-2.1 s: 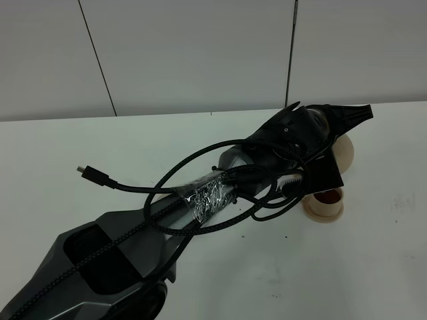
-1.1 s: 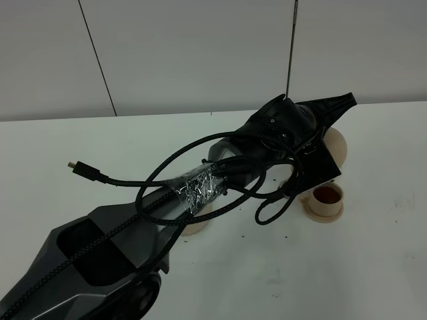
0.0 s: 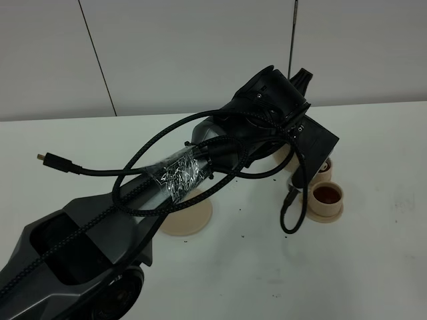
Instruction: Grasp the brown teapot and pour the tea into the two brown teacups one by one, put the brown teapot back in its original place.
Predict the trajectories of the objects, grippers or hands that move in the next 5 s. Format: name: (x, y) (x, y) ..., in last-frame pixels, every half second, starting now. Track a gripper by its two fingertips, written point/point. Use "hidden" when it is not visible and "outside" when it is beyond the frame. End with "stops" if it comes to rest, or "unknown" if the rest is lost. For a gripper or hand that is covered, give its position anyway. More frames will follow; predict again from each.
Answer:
brown teapot: (295, 147) (292, 154) (290, 160) (289, 164) (290, 166) (286, 166) (265, 159) (237, 157) (186, 172) (179, 186) (173, 202)
black robot gripper: (266, 143)/(269, 151) (261, 153)/(264, 161) (256, 164)/(260, 171) (255, 168)/(259, 176) (256, 171)/(260, 179) (252, 172)/(257, 180) (230, 165)/(236, 173) (201, 164)/(208, 171) (155, 187)/(164, 193) (152, 203)/(162, 207) (146, 218)/(155, 223)

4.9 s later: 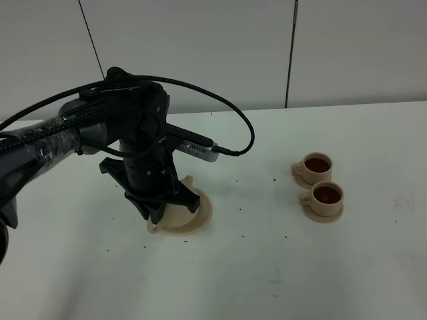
brown teapot: (173, 203) (173, 195) (172, 191) (176, 196) (177, 199) (176, 202) stops
black robot gripper: (145, 219)/(155, 224) (146, 212)/(155, 217) (145, 209)/(155, 214) (149, 213)/(159, 218) (150, 219)/(159, 223) (149, 221)/(159, 225) (147, 222)/(161, 228) (140, 218)/(160, 229) (81, 192)/(105, 199) (18, 183)/(36, 188) outside

